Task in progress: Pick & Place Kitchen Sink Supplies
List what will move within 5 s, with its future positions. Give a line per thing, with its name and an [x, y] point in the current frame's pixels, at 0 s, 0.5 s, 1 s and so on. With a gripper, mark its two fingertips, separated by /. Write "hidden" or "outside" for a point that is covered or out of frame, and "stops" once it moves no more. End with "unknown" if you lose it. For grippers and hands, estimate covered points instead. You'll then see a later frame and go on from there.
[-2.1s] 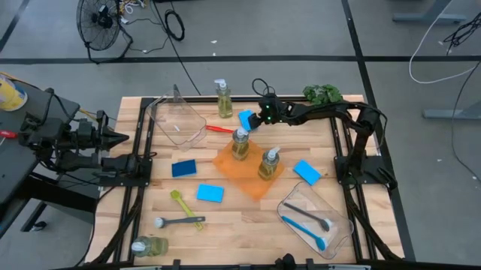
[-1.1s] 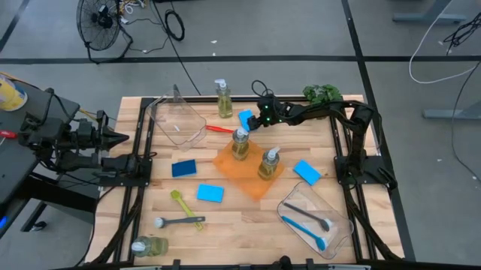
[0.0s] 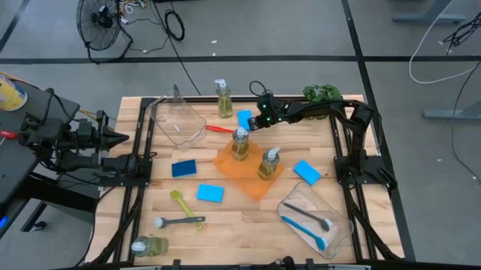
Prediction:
robot's right gripper: [254, 124]/[254, 124] [251, 124]/[253, 123] [246, 123]/[255, 120] [247, 125]/[255, 123] [251, 124]/[252, 124] [253, 122]/[253, 122] [255, 115]/[255, 115] [255, 113]/[256, 113] [254, 125]/[258, 116] [254, 135]/[256, 123] [252, 135]/[254, 123]

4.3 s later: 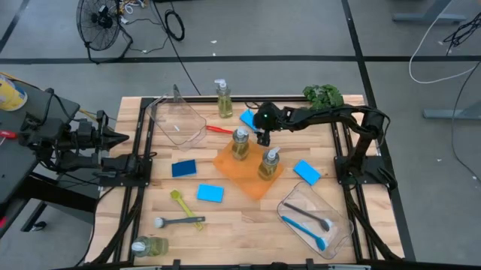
blue sponge: [251, 120] [252, 119] [252, 119] [253, 118] [256, 112] [267, 102] [283, 104] [291, 116] [300, 132] [308, 160] [310, 188]
robot's right gripper: [255, 133]/[257, 121] [252, 134]/[254, 123] [254, 134]/[255, 126] [256, 128]/[256, 128] [259, 123]/[259, 123] [271, 114]/[271, 114] [287, 117]/[287, 117] [298, 125]/[298, 125] [310, 141]/[310, 141] [320, 166]/[320, 166] [329, 188]/[329, 188]

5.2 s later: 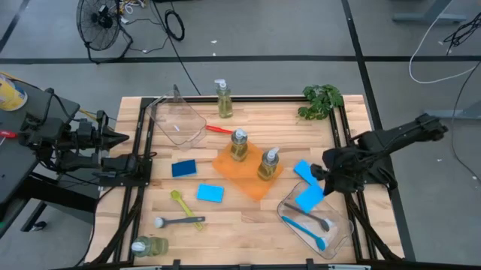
blue sponge: [310, 198] [297, 182] [284, 167] [274, 131] [266, 84] [254, 89] [249, 90] [249, 91] [248, 94] [248, 96] [249, 99]
robot's left gripper: [130, 138]/[130, 138] [130, 138]/[130, 138] [130, 138]/[130, 138] [130, 138]/[130, 138] [130, 138]/[130, 138] [130, 138]/[130, 138] [130, 138]/[130, 138] [129, 136]/[129, 136] [106, 118]/[106, 118] [122, 98]/[123, 101] [161, 90]/[166, 108]
robot's right gripper: [326, 195]/[326, 195] [320, 201]/[320, 201] [305, 185]/[305, 185] [283, 128]/[283, 128] [272, 103]/[272, 103] [263, 105]/[263, 105] [258, 103]/[258, 103] [259, 101]/[259, 101] [259, 104]/[259, 104] [259, 108]/[259, 108] [263, 110]/[263, 110]

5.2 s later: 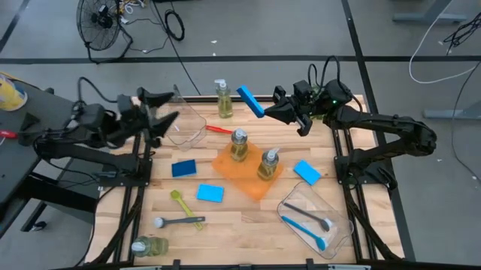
blue sponge: [250, 101] [251, 116] [249, 134] [242, 139] [242, 139] [242, 138] [242, 136] [232, 130] [210, 124] [187, 118] [173, 116]
robot's left gripper: [176, 94]/[181, 113] [212, 101]/[211, 119] [228, 110]/[224, 128] [238, 121]/[233, 139] [237, 130]/[232, 142] [235, 133]/[234, 137] [235, 134]/[235, 135] [228, 121]/[227, 122] [203, 113]/[203, 113] [186, 115]/[186, 115] [173, 111]/[174, 111]
robot's right gripper: [265, 113]/[265, 113] [268, 124]/[268, 124] [266, 138]/[266, 138] [258, 141]/[258, 141] [258, 141]/[258, 141] [258, 141]/[258, 141] [261, 141]/[256, 139] [262, 130]/[253, 124] [261, 127]/[253, 121] [259, 124]/[251, 118] [255, 123]/[248, 116]

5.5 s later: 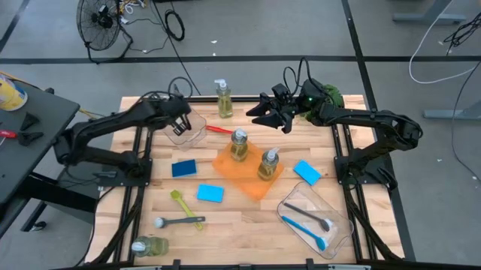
robot's left gripper: [172, 110]/[172, 111] [171, 110]/[172, 111] [171, 109]/[173, 113] [169, 107]/[175, 115] [175, 111]/[181, 120] [199, 100]/[205, 109] [208, 107]/[213, 116] [220, 119]/[224, 129] [224, 122]/[227, 132] stops
robot's right gripper: [253, 120]/[247, 114] [253, 120]/[247, 114] [253, 120]/[247, 114] [253, 121]/[247, 114] [252, 119]/[247, 113] [255, 116]/[251, 108] [266, 122]/[263, 113] [285, 128]/[283, 120] [312, 152]/[311, 144] [316, 153]/[318, 145] [310, 162]/[313, 155]

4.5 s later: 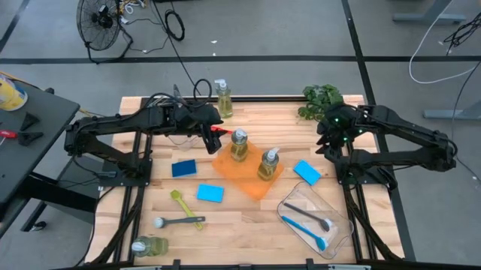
blue sponge: [307, 172] [307, 172] [307, 172] [307, 172] [308, 172] [306, 172] [302, 170] [301, 155] [301, 137] [304, 100] [288, 90]
robot's left gripper: [224, 122]/[228, 131] [224, 122]/[228, 131] [224, 122]/[227, 131] [224, 122]/[227, 131] [224, 122]/[227, 131] [224, 122]/[227, 131] [224, 122]/[228, 131] [225, 121]/[229, 130] [229, 118]/[233, 127] [239, 104]/[243, 114] [239, 96]/[244, 106]
robot's right gripper: [316, 153]/[318, 145] [310, 162]/[313, 155] [302, 162]/[306, 156] [305, 165]/[309, 160] [305, 169]/[309, 164] [305, 167]/[306, 166] [303, 164]/[303, 164] [300, 157]/[300, 157] [304, 131]/[304, 131] [309, 94]/[309, 94] [296, 73]/[296, 73]

